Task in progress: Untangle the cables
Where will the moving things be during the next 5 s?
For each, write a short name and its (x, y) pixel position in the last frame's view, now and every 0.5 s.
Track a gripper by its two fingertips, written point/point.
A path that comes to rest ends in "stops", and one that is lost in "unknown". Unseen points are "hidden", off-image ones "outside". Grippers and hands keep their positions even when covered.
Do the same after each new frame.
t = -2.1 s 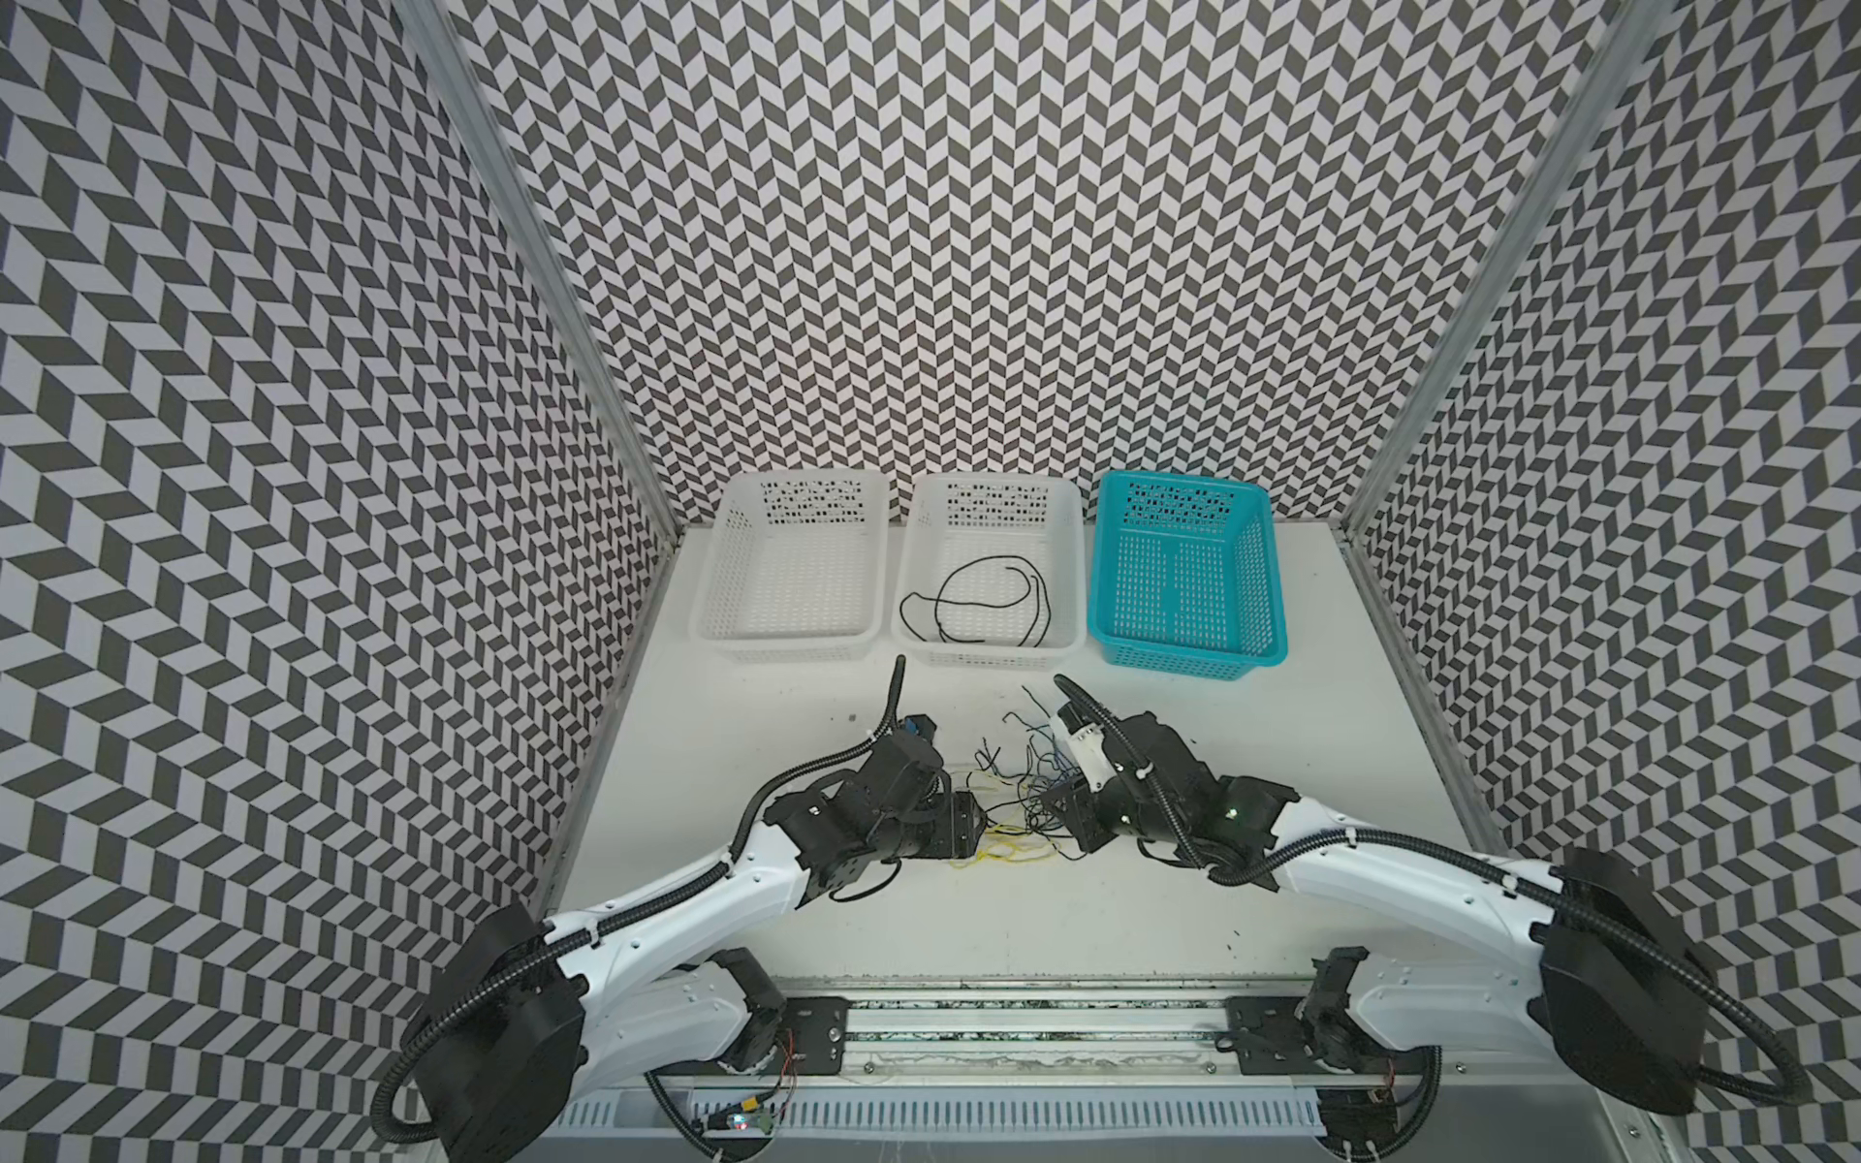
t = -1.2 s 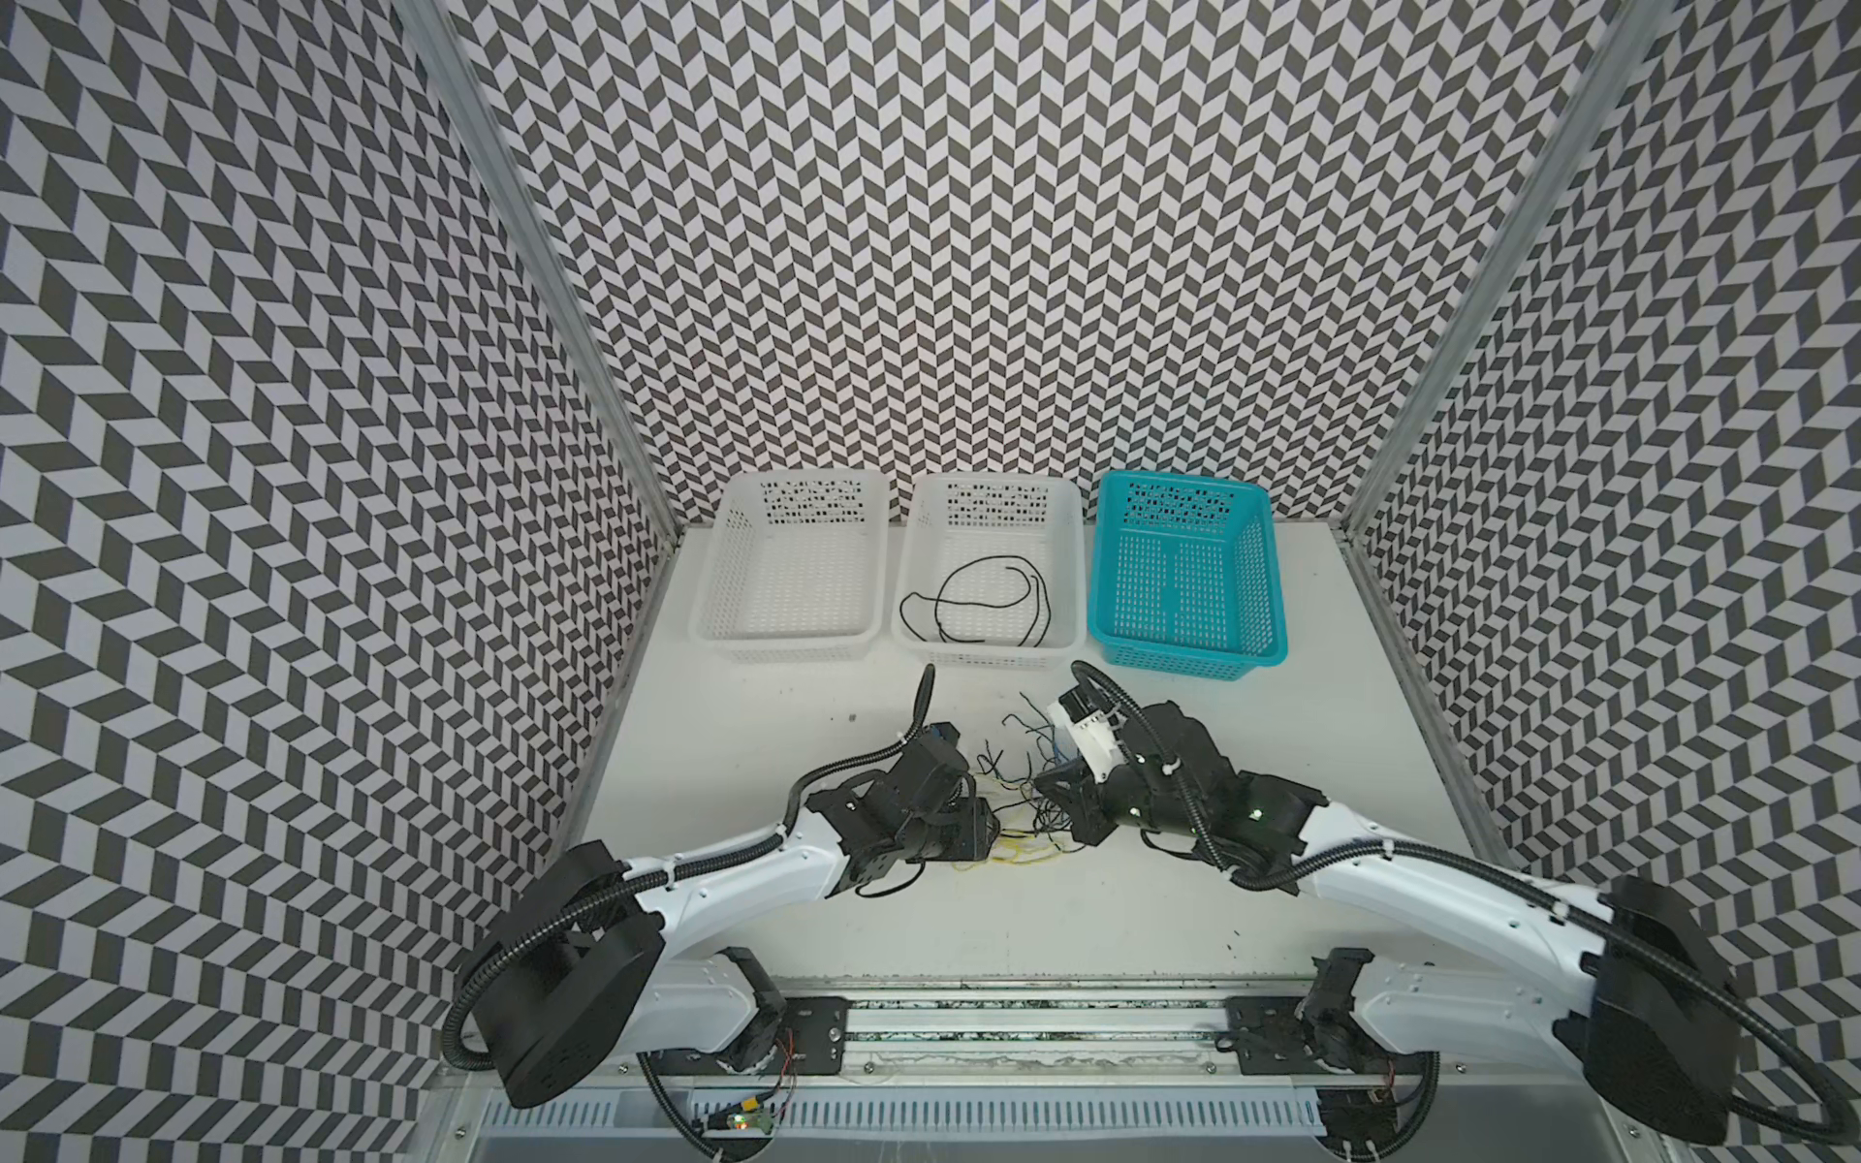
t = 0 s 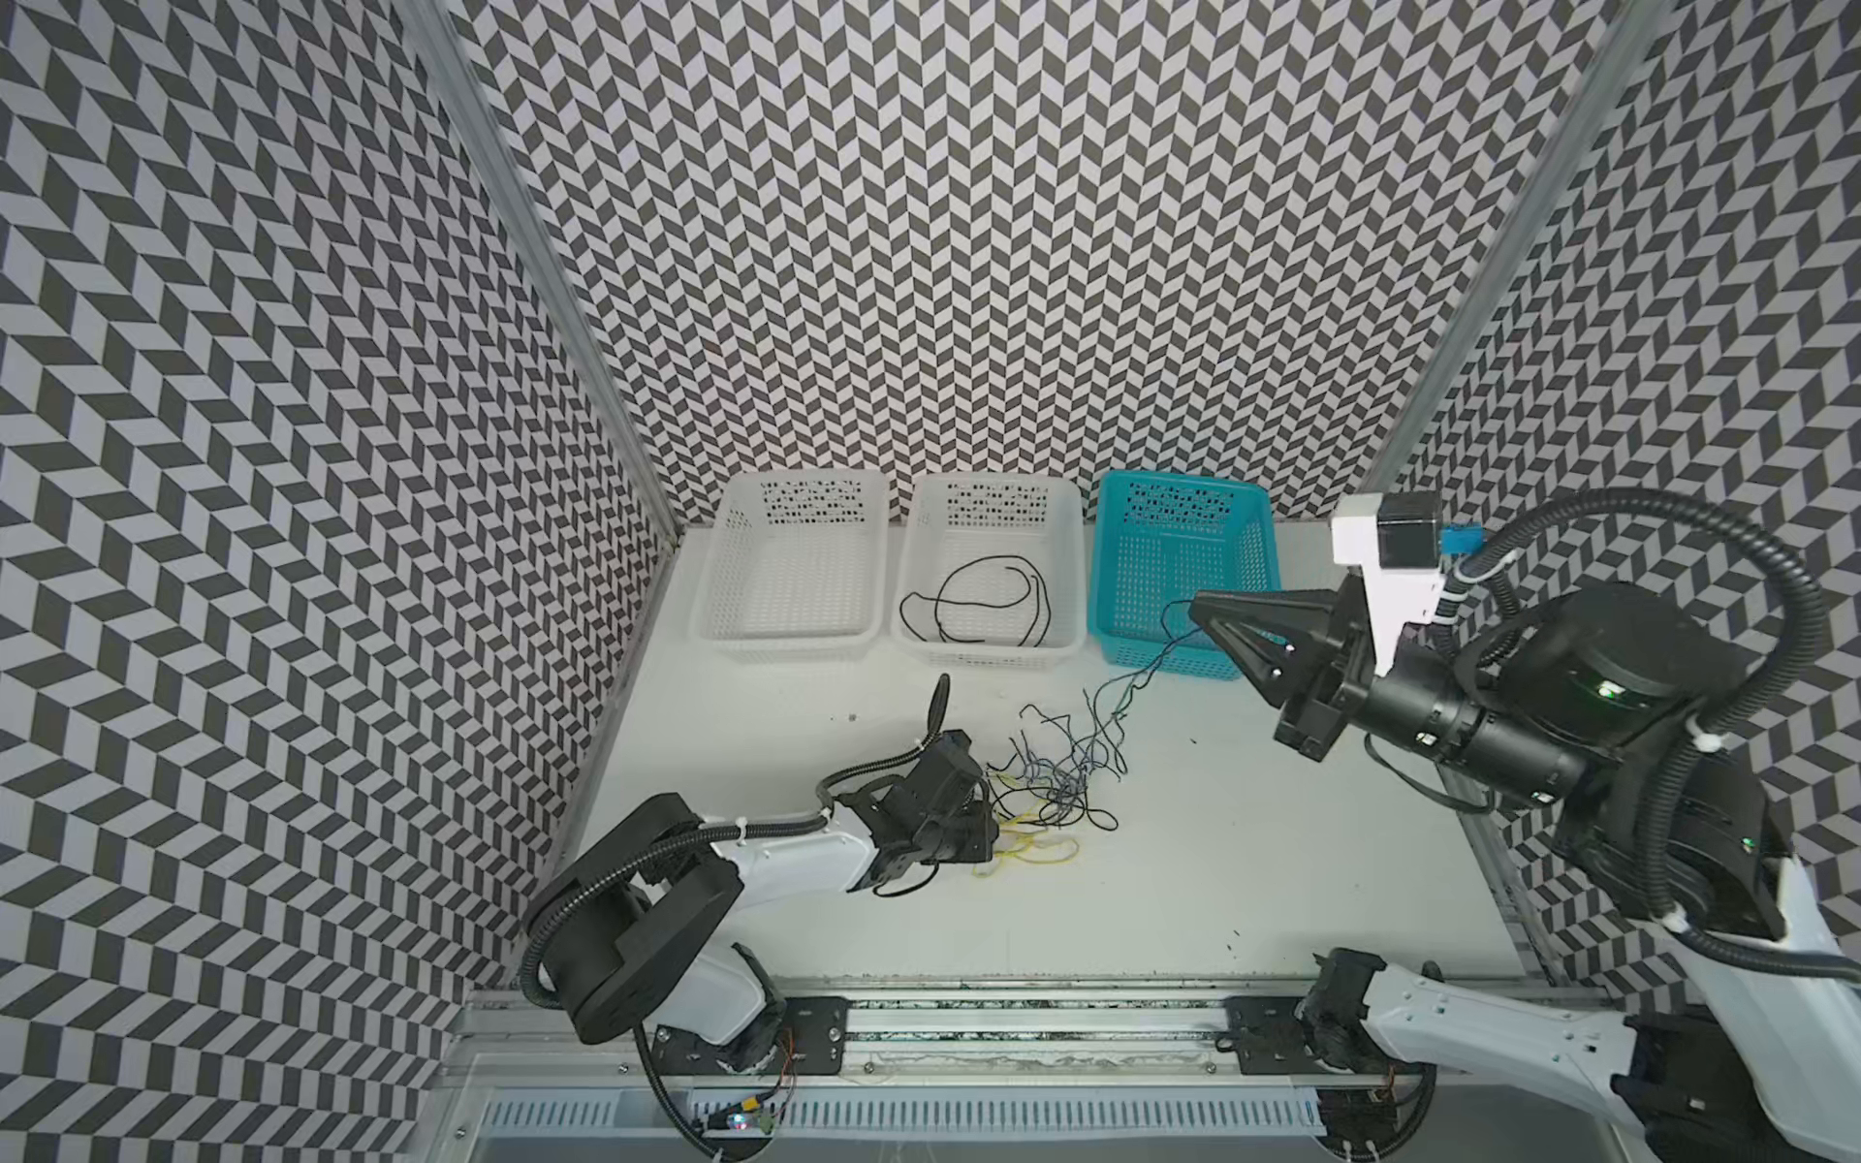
black cable: (1120, 712) (1153, 634) (1082, 599) (1037, 572) (980, 569) (979, 598) (977, 613) stops
left gripper: (997, 840)/(997, 829) (996, 831)/(995, 813) (986, 810)/(991, 770) (940, 799)/(955, 735) (895, 775)/(898, 702) (894, 772)/(897, 695) (899, 775)/(902, 697) (908, 778)/(914, 704) stops
right gripper: (1189, 611)/(1192, 602) (1196, 499)/(1200, 487) (1097, 437)/(1103, 426) (1022, 412)/(1027, 403) (987, 459)/(990, 450) (983, 532)/(987, 521) (1000, 575)/(1006, 558) (1026, 659)/(1031, 640) (1071, 794)/(1080, 777) (1085, 815)/(1094, 800) (1082, 795)/(1087, 784)

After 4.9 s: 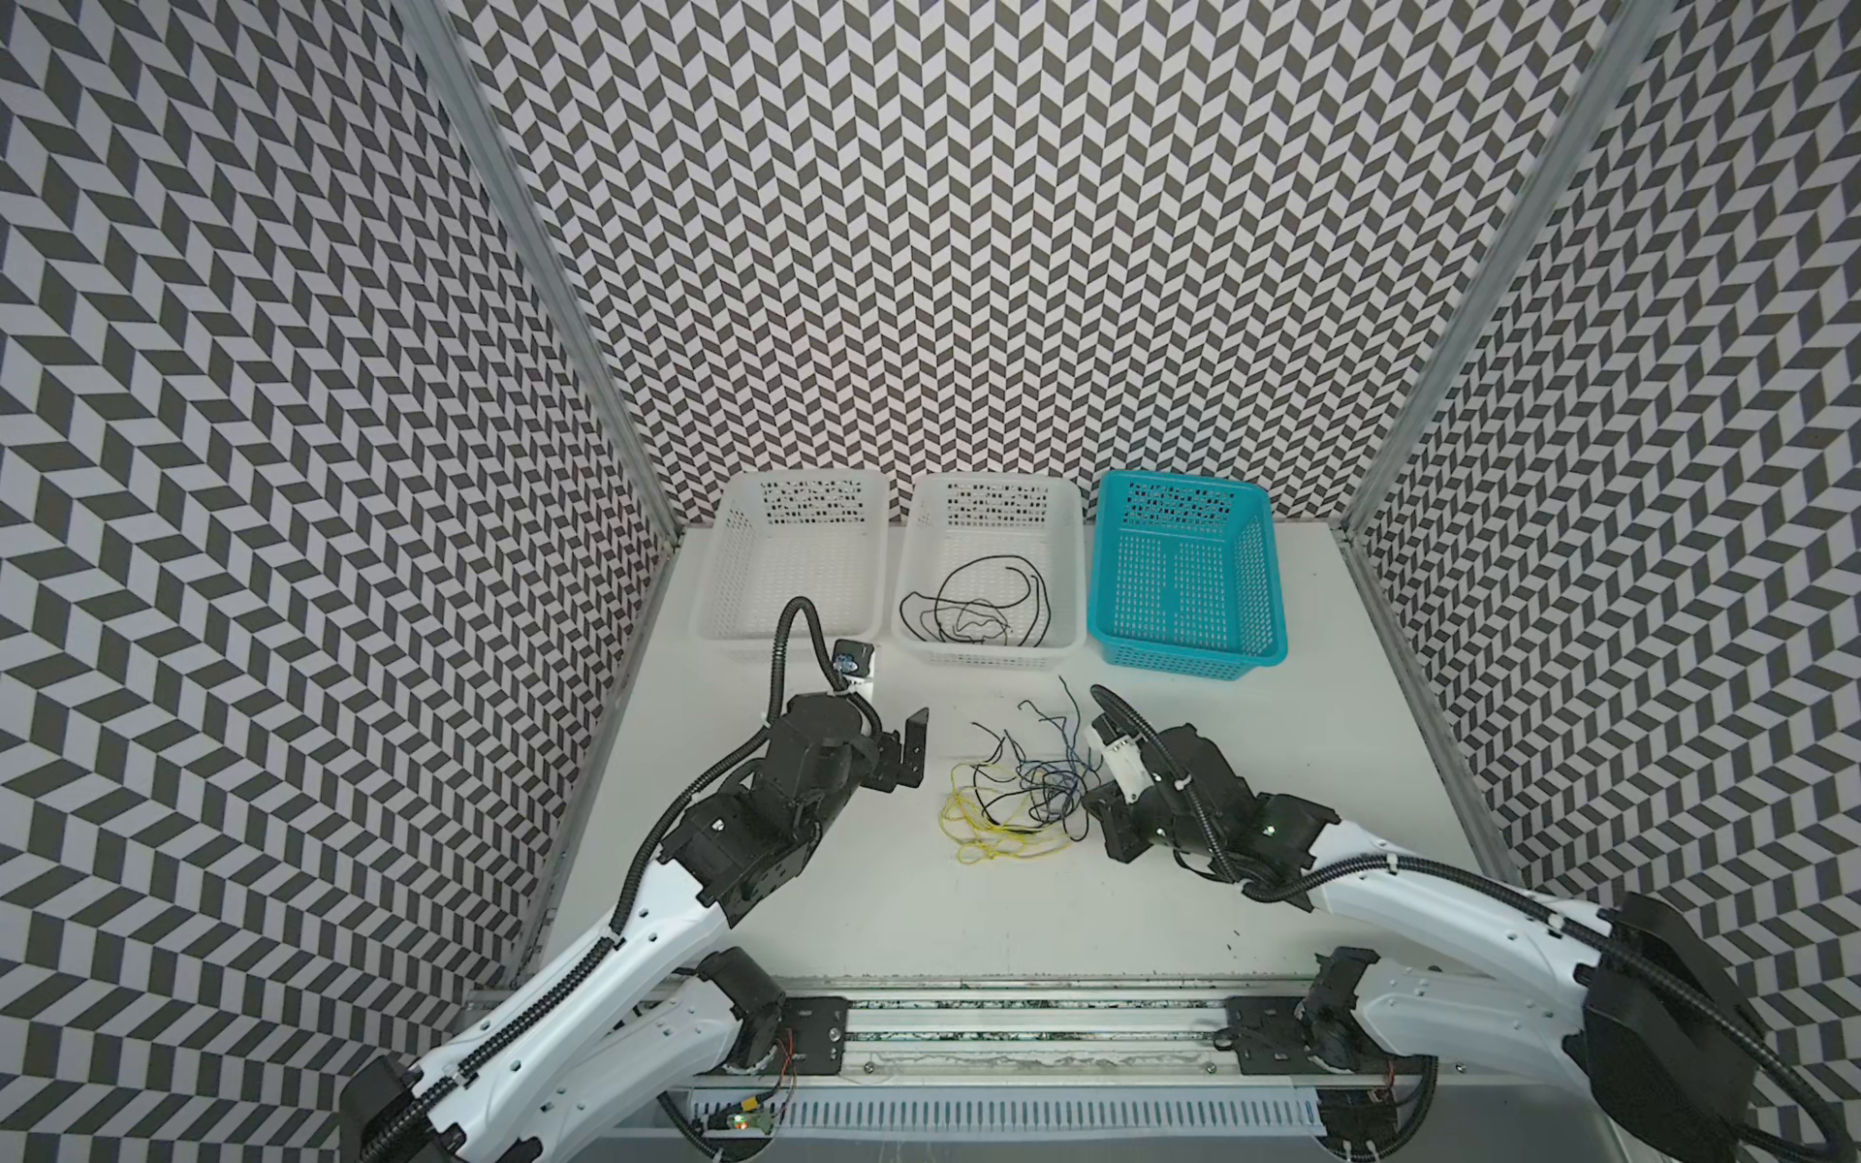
short yellow cable: (995, 832) (1021, 811) (1009, 770) (1016, 767) (1022, 763) (1022, 772) (1042, 789) (1049, 801) (1010, 806) stops
long yellow cable: (997, 826) (1018, 805) (1006, 765) (1013, 761) (1019, 757) (1019, 761) (1039, 774) (1053, 784) (1023, 781) stops
yellow cable: (1000, 829) (1027, 808) (1015, 768) (1023, 762) (1031, 757) (1034, 761) (1062, 772) (1081, 776) (1045, 770) stops
long black cable: (1035, 776) (1047, 770) (1027, 724) (1023, 716) (1019, 708) (1039, 713) (1093, 722) (1121, 728) (1061, 751) (1029, 789) (1026, 780)
blue cable: (1061, 768) (1056, 770) (1044, 747) (1047, 739) (1049, 731) (1068, 745) (1110, 766) (1125, 768) (1071, 751) (1044, 760) (1038, 762)
left gripper: (916, 782)/(925, 709) (919, 788)/(928, 712) (933, 805)/(963, 733) (953, 805)/(980, 749) (973, 805)/(997, 764) (987, 782)/(999, 759) (996, 768)/(999, 757) (988, 770)/(991, 759) stops
right gripper: (1085, 802)/(1090, 791) (1064, 747)/(1067, 739) (1047, 689)/(1050, 680) (1039, 688)/(1042, 678) (1031, 686)/(1034, 675) (1078, 680)/(1080, 668) (1196, 652)/(1203, 638) (1275, 643)/(1285, 627) (1163, 711)/(1180, 694) (1070, 774)/(1101, 747) (1045, 772)/(1067, 751)

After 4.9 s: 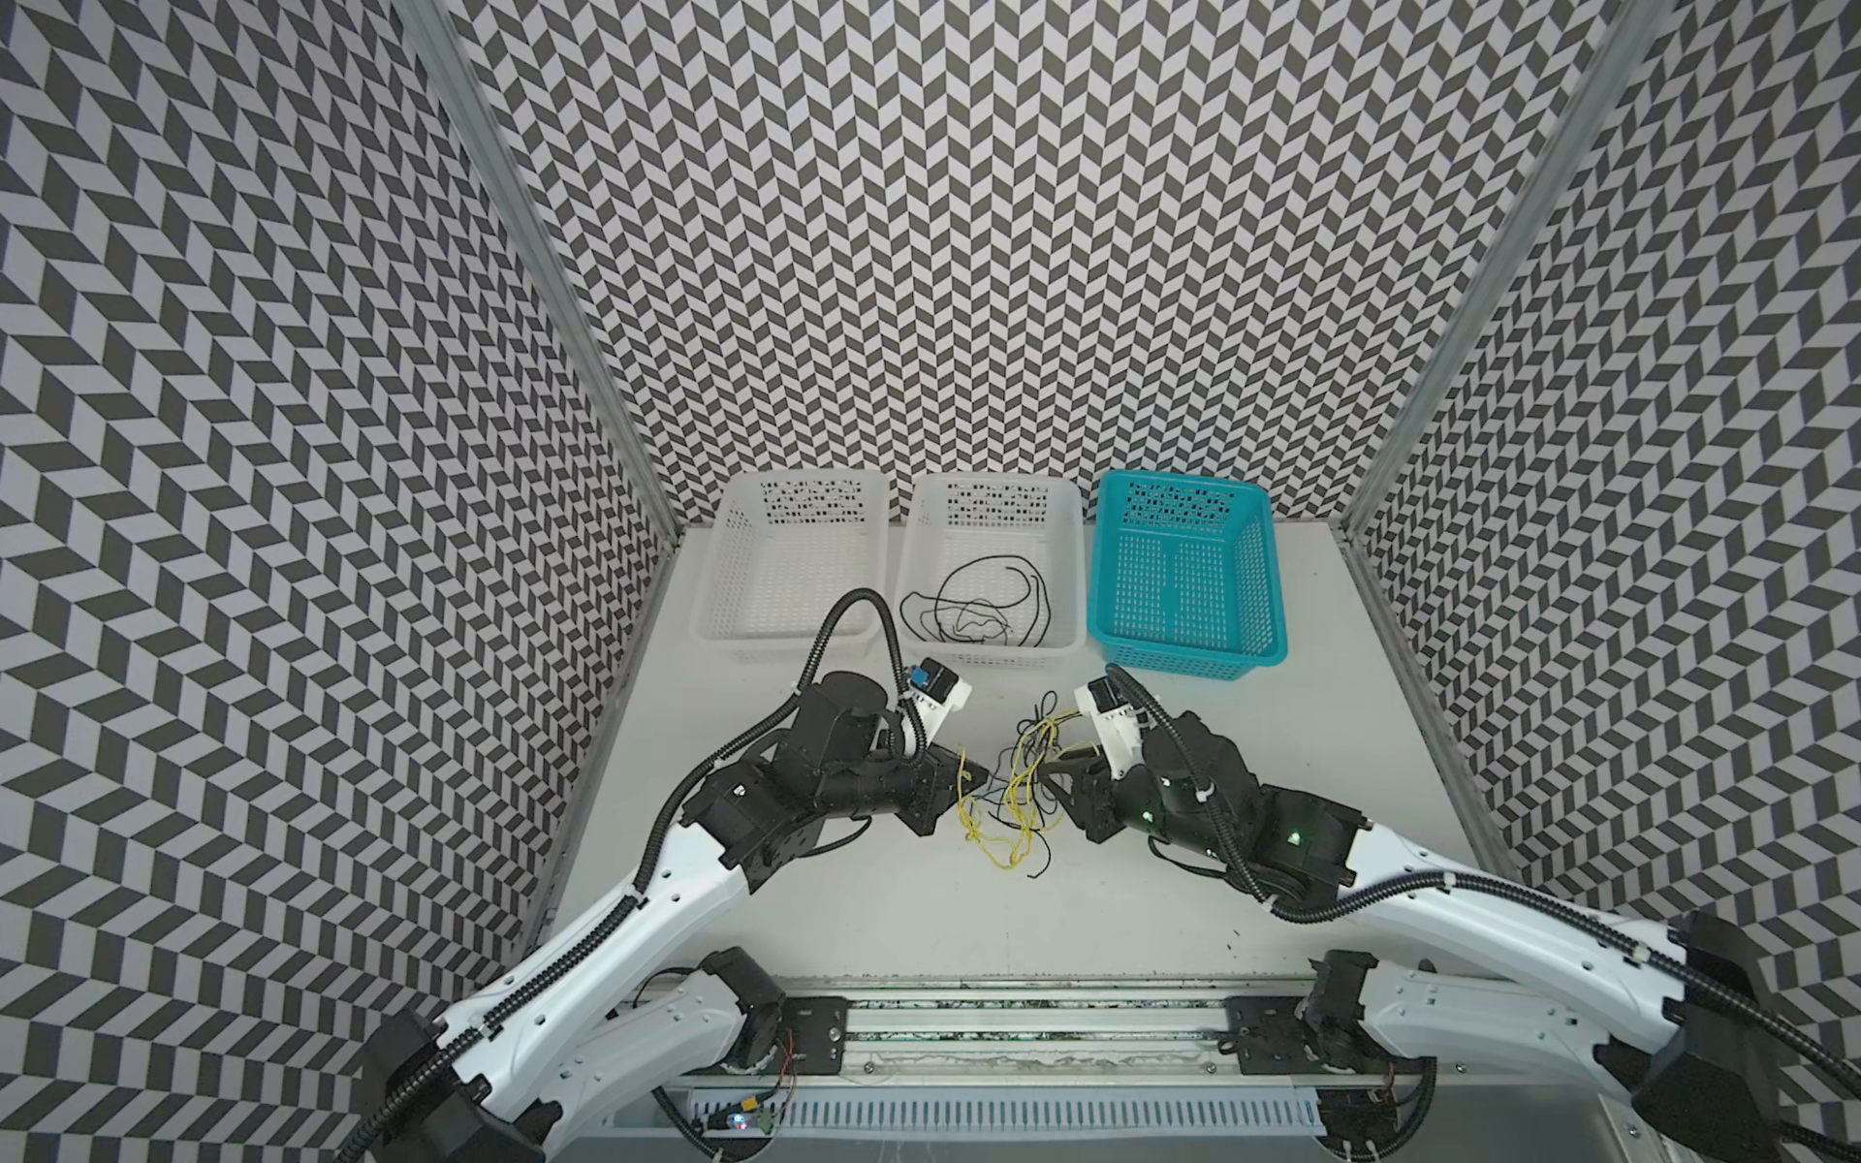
short yellow cable: (1003, 820) (1006, 811) (999, 824) (991, 827) (1010, 795) (1014, 783) (1010, 809) (1016, 825) (1014, 829) (1006, 832) (1021, 893)
long yellow cable: (1012, 788) (1018, 779) (1015, 798) (1002, 802) (1015, 781) (1019, 770) (1031, 794) (1044, 803) (1060, 785) (1079, 747) (1108, 692)
yellow cable: (1029, 776) (1038, 768) (1035, 786) (1020, 791) (1058, 773) (1079, 769) (1074, 802) (1087, 819) (1093, 817) (1093, 805) (1117, 779)
long black cable: (1027, 782) (1024, 773) (1028, 802) (1006, 801) (1045, 792) (1076, 798) (1053, 810) (1063, 834) (1063, 834) (1061, 823) (1102, 808)
blue cable: (1038, 762) (1038, 762) (1040, 800) (1024, 798) (1064, 791) (1080, 814) (1055, 807) (1064, 821) (1066, 826) (1064, 820) (1099, 817)
left gripper: (986, 779)/(989, 770) (986, 779)/(989, 770) (985, 780)/(988, 771) (979, 778)/(982, 769) (953, 750)/(955, 741) (944, 727)/(945, 718) (969, 748)/(969, 739) (985, 757)/(985, 748) (993, 772)/(994, 762) (997, 791)/(1003, 779) (1003, 800)/(1009, 785)
right gripper: (1038, 776)/(1064, 753) (1064, 759)/(1073, 747) (1037, 786)/(1056, 767) (1035, 791)/(1045, 778) (1093, 777)/(1099, 768) (1137, 781)/(1143, 772) (1122, 771)/(1152, 749) (1020, 798)/(1043, 768) (1025, 769)/(1039, 748) (1073, 709)/(1076, 701) (1108, 660)/(1114, 651)

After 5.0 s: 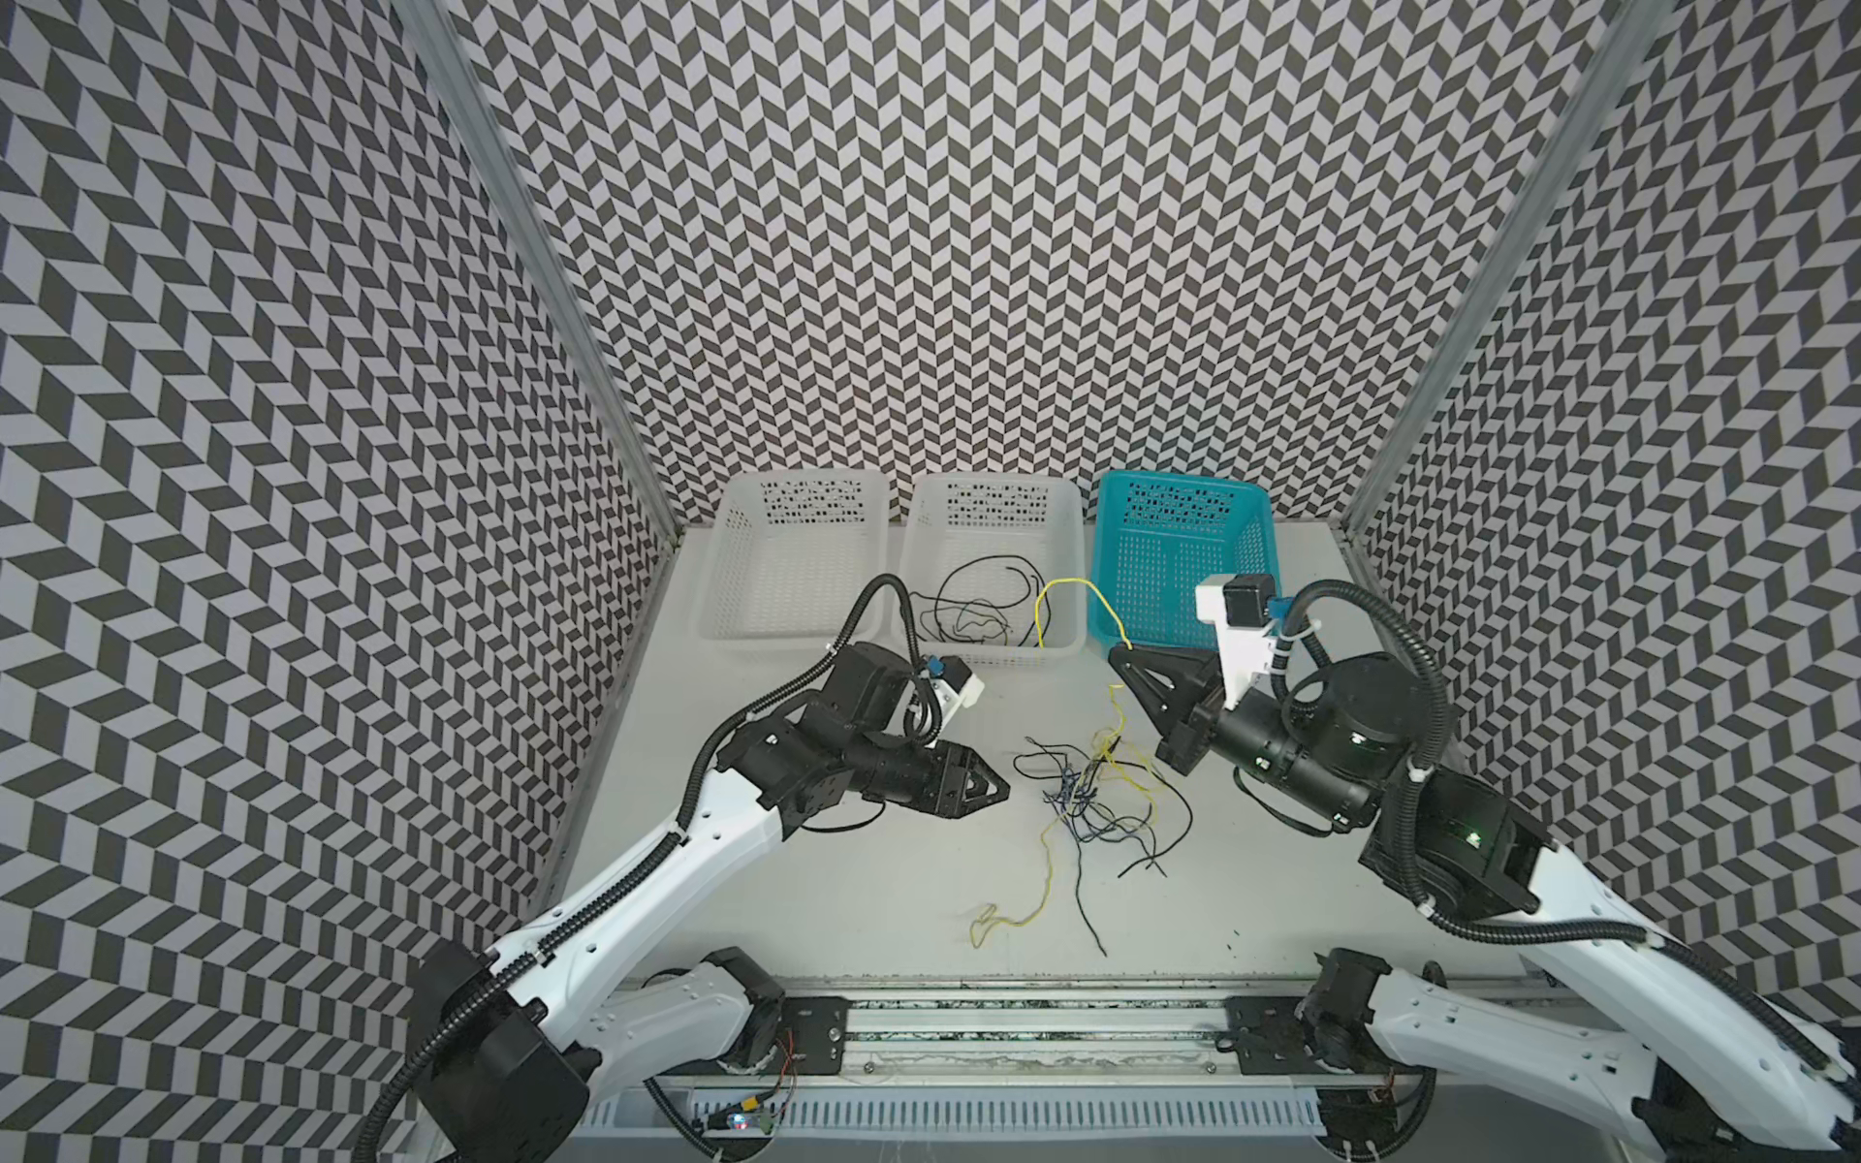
short yellow cable: (1021, 893) (1021, 896) (1027, 888) (1033, 881) (1053, 892) (1052, 903) (975, 780) (893, 637) (823, 587) (809, 590) (800, 585)
long yellow cable: (1108, 692) (1117, 666) (1125, 666) (1133, 666) (1144, 673) (1168, 695) (1174, 731) (1163, 768) (1160, 791) stops
yellow cable: (1117, 779) (1125, 770) (1136, 769) (1147, 768) (1146, 766) (1153, 772) (1168, 796) (1167, 819) (1163, 829) stops
long black cable: (1102, 808) (1099, 805) (1109, 803) (1118, 801) (1119, 796) (1139, 792) stops
blue cable: (1099, 817) (1099, 808) (1103, 805) (1106, 801) (1104, 793) (1123, 786) stops
left gripper: (1003, 800)/(1009, 785) (1038, 832)/(1041, 814) (1056, 828)/(1059, 813) (1075, 824)/(1077, 812) (1077, 823)/(1079, 813) (1059, 826)/(1062, 818) (958, 704)/(959, 694) (871, 577)/(871, 567) (811, 552)/(817, 547) (809, 569)/(820, 566) (797, 570)/(823, 564)
right gripper: (1108, 660)/(1114, 651) (1125, 631)/(1131, 622) (1134, 635)/(1140, 625) (1142, 638)/(1148, 627) (1158, 645)/(1164, 635) (1180, 661)/(1188, 652) (1173, 697)/(1180, 688) (1158, 734)/(1164, 725) (1172, 762)/(1178, 753) (1164, 778)/(1169, 769) (1163, 779)/(1169, 770)

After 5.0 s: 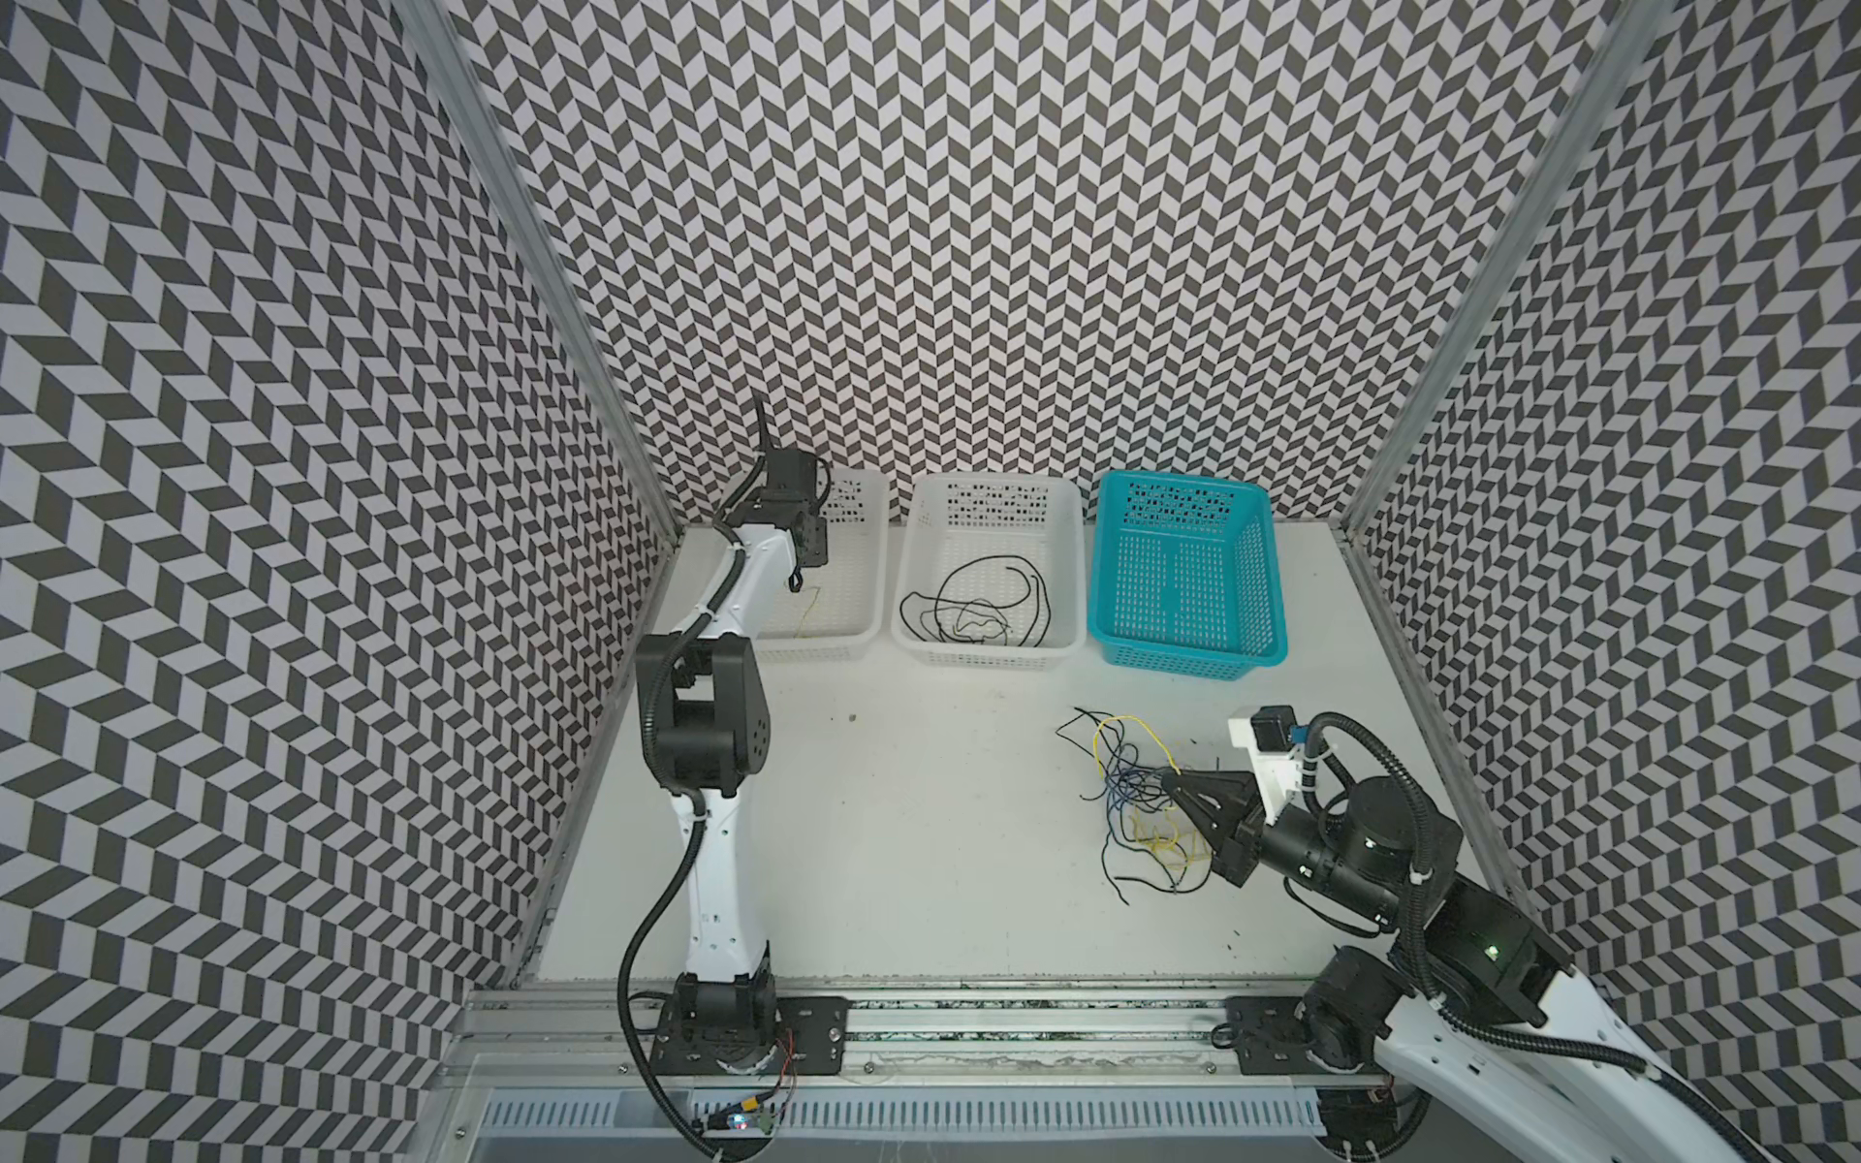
long yellow cable: (1157, 797) (1152, 794) (1124, 750) (1096, 699) (1085, 668) (1093, 650) (1102, 636) (1113, 631) (1108, 633) stops
yellow cable: (1163, 834) (1157, 837) (1123, 827) (1093, 811) (1080, 792) (1082, 780) (1087, 772) (1094, 775) (1087, 772) stops
long black cable: (1140, 800) (1134, 800) (1106, 823) (1074, 836) stops
blue cable: (1125, 791) (1122, 788) (1103, 811) (1081, 830) (1071, 830) (1074, 834) (1079, 840) (1090, 850) (1079, 846) stops
left gripper: (797, 570)/(823, 564) (829, 576)/(843, 547) (914, 697)/(926, 661) (978, 774)/(998, 742) (1023, 813)/(1036, 790) (1043, 831)/(1053, 810) (1059, 854)/(1071, 832) (1061, 881)/(1071, 849) (1062, 857)/(1036, 822) (1070, 841)/(1054, 821) (1063, 824)/(1054, 813)
right gripper: (1163, 779)/(1169, 770) (1154, 770)/(1160, 762) (1132, 720)/(1138, 708) (1110, 665)/(1115, 654) (1103, 630)/(1109, 622) (1112, 615)/(1118, 606) (1124, 601)/(1129, 593) (1139, 599)/(1145, 590) (1133, 601)/(1139, 592) (1123, 606)/(1129, 597) (1118, 611)/(1124, 602)

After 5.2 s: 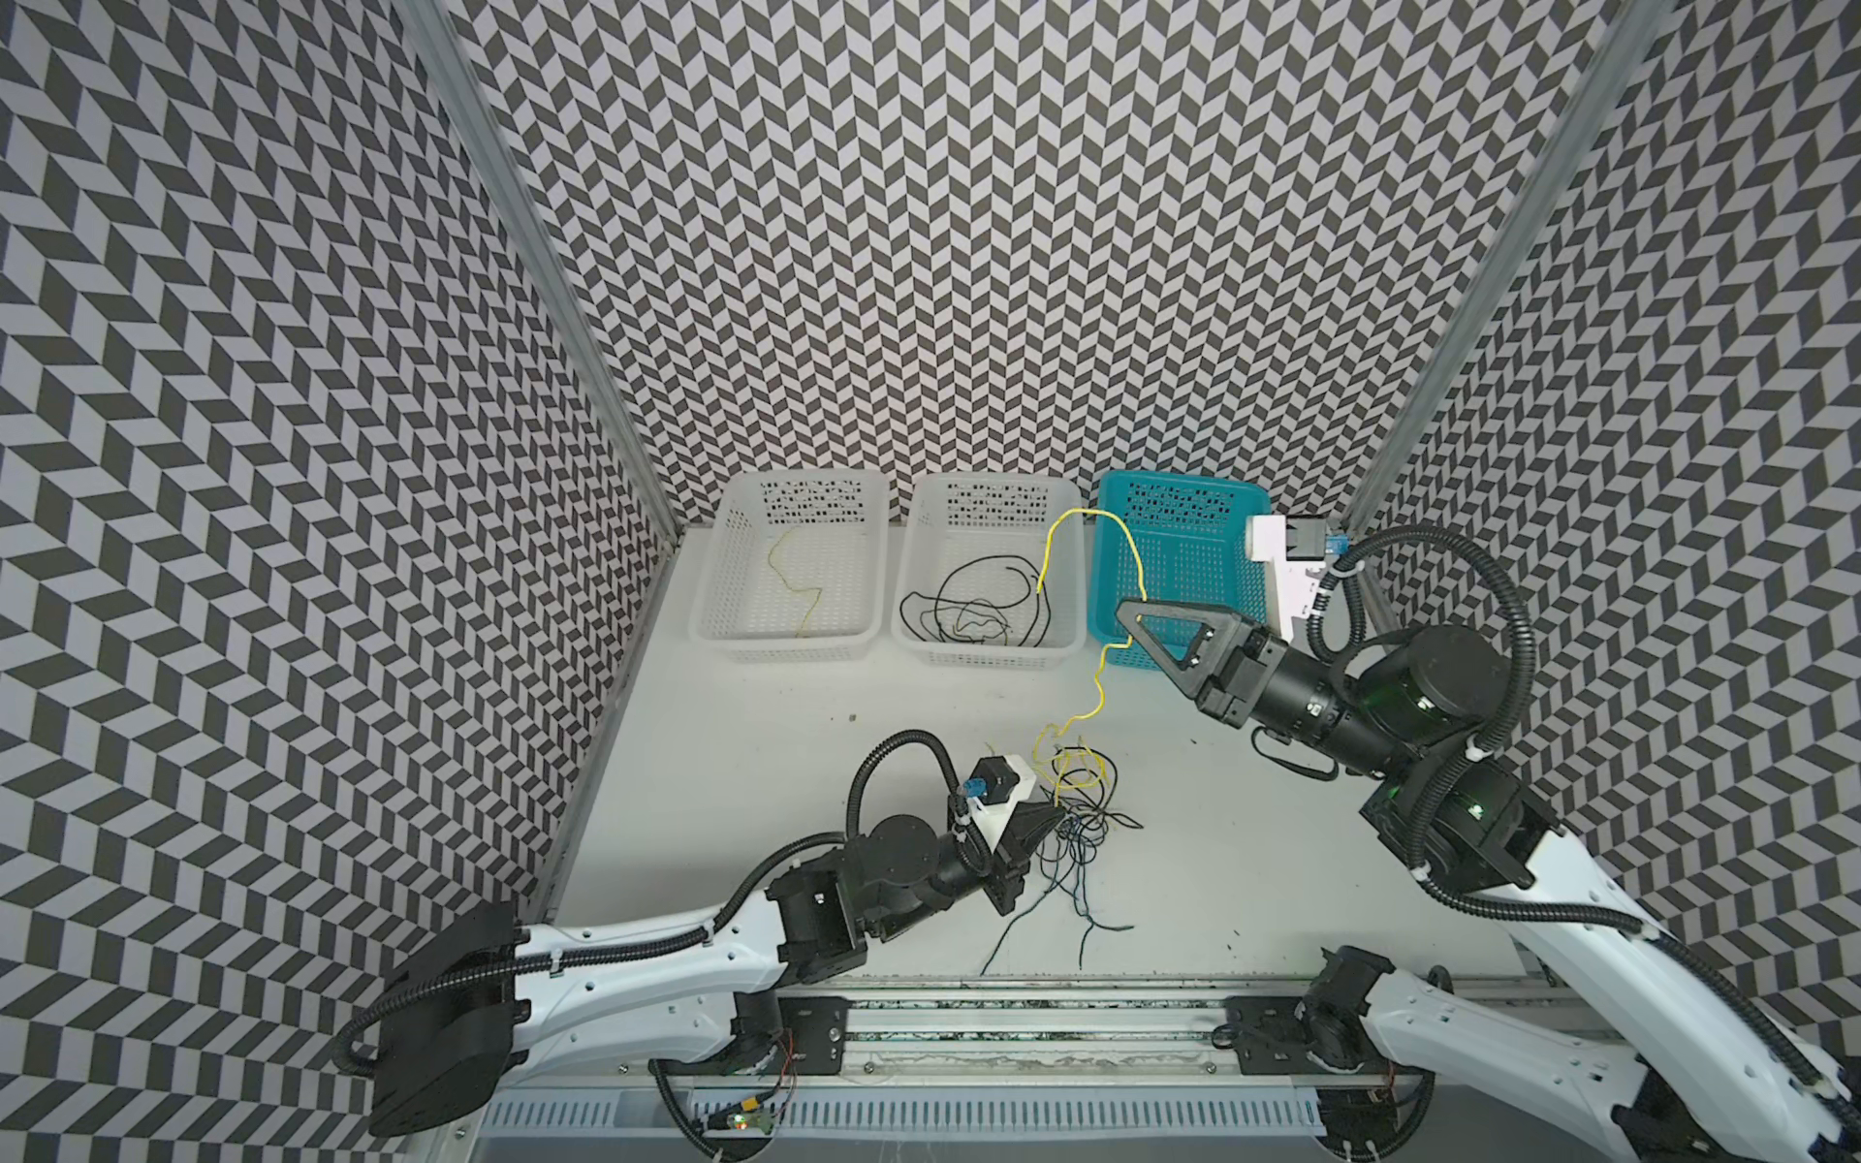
long yellow cable: (1093, 640) (1122, 631) (1134, 646) (1165, 678) (1218, 724) (1150, 684) (1027, 602) (929, 568) (832, 535) (812, 558) (803, 579)
yellow cable: (1067, 768) (1027, 762) (985, 748) (946, 729) (887, 715) (900, 714) (887, 721) (896, 725) stops
long black cable: (1067, 834) (1041, 849) (993, 854) (945, 823) (890, 791) (905, 801) stops
blue cable: (1073, 855) (1047, 866) (1001, 872) (957, 837) (901, 811) (918, 833) stops
left gripper: (1056, 817)/(1050, 808) (1018, 805)/(1012, 797) (939, 788)/(933, 779) (892, 762)/(886, 754) (840, 744)/(834, 739) (860, 735)/(850, 731) (849, 744)/(805, 721) stops
right gripper: (1117, 613)/(1122, 605) (1175, 593)/(1181, 584) (1210, 605)/(1218, 595) (1245, 650)/(1250, 640) (1288, 698)/(1294, 689) (1233, 610)/(1239, 601) (1073, 515)/(1079, 506) (976, 490)/(981, 481) (878, 465)/(884, 456) (864, 503)/(871, 493) (855, 538)/(864, 523)

